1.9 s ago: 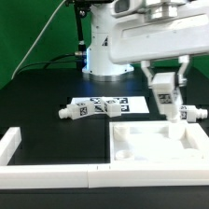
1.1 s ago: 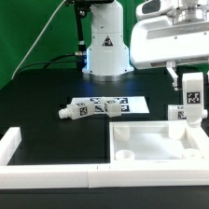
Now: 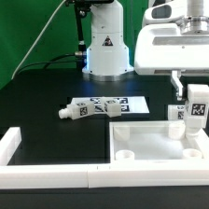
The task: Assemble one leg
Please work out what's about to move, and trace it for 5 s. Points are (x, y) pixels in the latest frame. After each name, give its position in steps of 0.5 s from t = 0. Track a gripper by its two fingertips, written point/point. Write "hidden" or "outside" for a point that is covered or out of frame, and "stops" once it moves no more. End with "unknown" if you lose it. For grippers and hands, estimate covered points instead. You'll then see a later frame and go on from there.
white table leg with tags: (196, 110) (196, 110) (194, 115) (195, 121) (196, 128) (194, 133) (194, 134) (192, 134) stops
gripper: (188, 98)/(207, 98) (188, 98)/(207, 98) (188, 101)/(206, 102) (183, 108)/(201, 109) (188, 114)/(206, 115) (187, 121)/(205, 122) (186, 121)/(204, 122) (165, 106)/(205, 107) (163, 105)/(206, 103) (177, 109)/outside (169, 117)/outside

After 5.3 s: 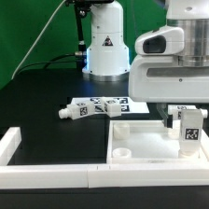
white table leg with tags: (191, 134) (191, 134) (192, 135) (193, 135) (194, 134) (194, 134) (195, 134) (195, 134) (194, 135) stops
gripper: (173, 126)/outside (183, 127)/(203, 128) (182, 127)/(200, 130) (183, 124)/(192, 129) (184, 121)/(197, 129) (175, 118)/outside (176, 121)/outside (187, 122)/outside (191, 123)/(207, 126) (194, 123)/(201, 129) (192, 122)/(206, 130)

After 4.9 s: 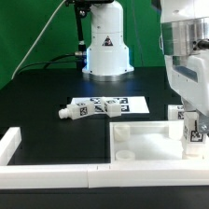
gripper: (193, 122)/(202, 130) (184, 123)/outside (176, 128)/outside (184, 129)/(207, 131) (186, 129)/(203, 132) (185, 128)/(192, 134) (184, 126)/(192, 137) (181, 123)/outside (176, 126)/outside (183, 129)/(207, 132) (191, 128)/(205, 133)

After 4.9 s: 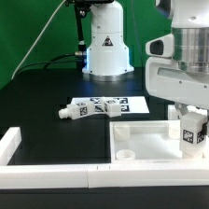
gripper: (191, 128)/(205, 133) (197, 128)/(201, 135) (196, 127)/(206, 138) (185, 127)/outside (176, 129)/outside (185, 131)/(202, 134) (186, 130)/(195, 136) (191, 129)/(192, 136) (186, 126)/outside (179, 128)/outside (174, 132)/outside

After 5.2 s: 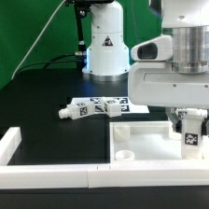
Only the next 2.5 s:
gripper: (179, 132)/(206, 134) (183, 131)/(199, 135) (187, 129)/(193, 136) (191, 128)/(191, 135) (193, 125)/(192, 136) (201, 92)/(205, 102)

